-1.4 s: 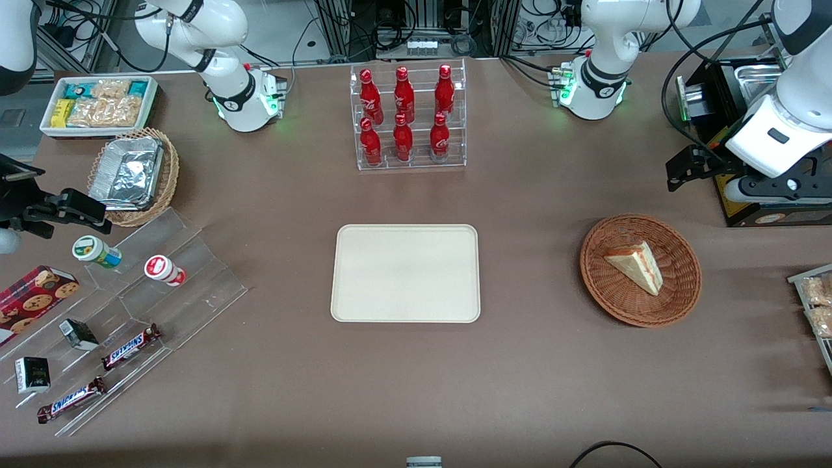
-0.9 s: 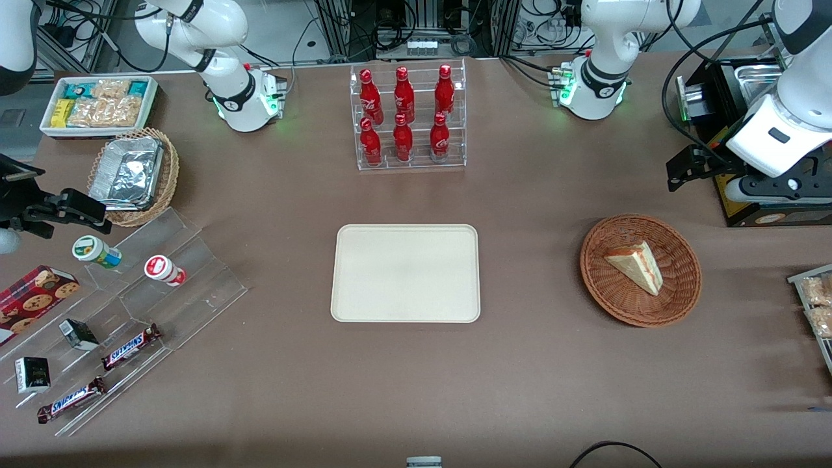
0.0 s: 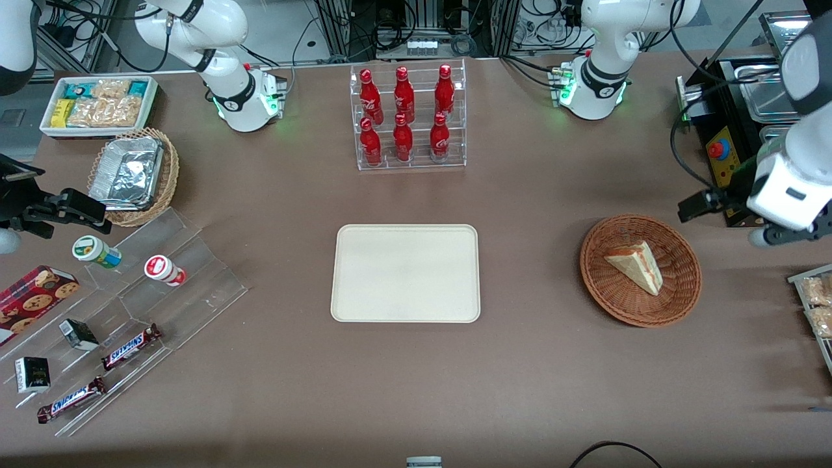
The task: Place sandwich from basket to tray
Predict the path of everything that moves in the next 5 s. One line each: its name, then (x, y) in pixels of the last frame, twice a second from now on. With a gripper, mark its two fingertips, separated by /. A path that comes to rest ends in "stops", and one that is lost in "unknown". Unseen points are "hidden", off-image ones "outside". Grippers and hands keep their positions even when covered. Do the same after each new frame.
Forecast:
triangular sandwich: (636, 266) (636, 266) (636, 266) (636, 266) (634, 267) (629, 271) (624, 274) (584, 278) (501, 278) hidden hidden
gripper: (682, 217)/(730, 207) (674, 250)/(713, 231) (653, 259)/(683, 235) (629, 274)/(651, 248) (624, 276)/(642, 251) (626, 269)/(636, 255) (633, 264)/(643, 253) (580, 268)/(593, 262) (495, 259)/(507, 258) (459, 254)/(470, 254) (446, 260)/(457, 259)

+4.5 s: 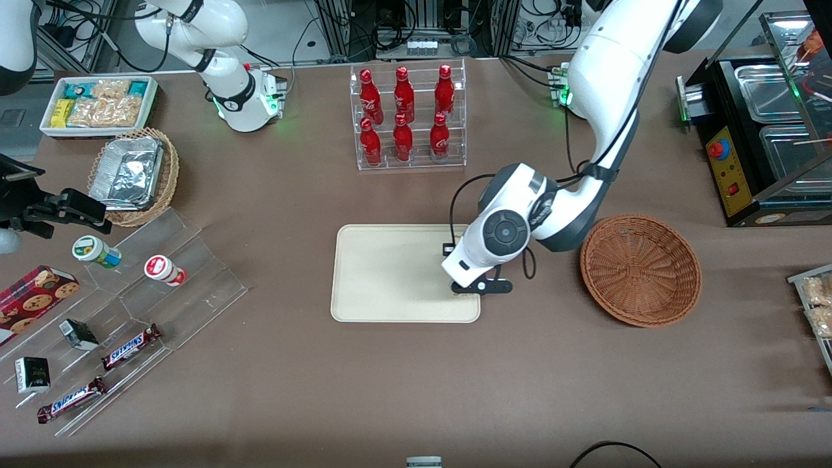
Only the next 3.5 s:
gripper: (460, 254)/(472, 254) (447, 259)/(458, 259) (443, 265)/(455, 265) (435, 267)/(461, 267) (475, 267)/(515, 262) (566, 250)/(610, 239) (642, 212)/(692, 205) (682, 195)/(734, 188)

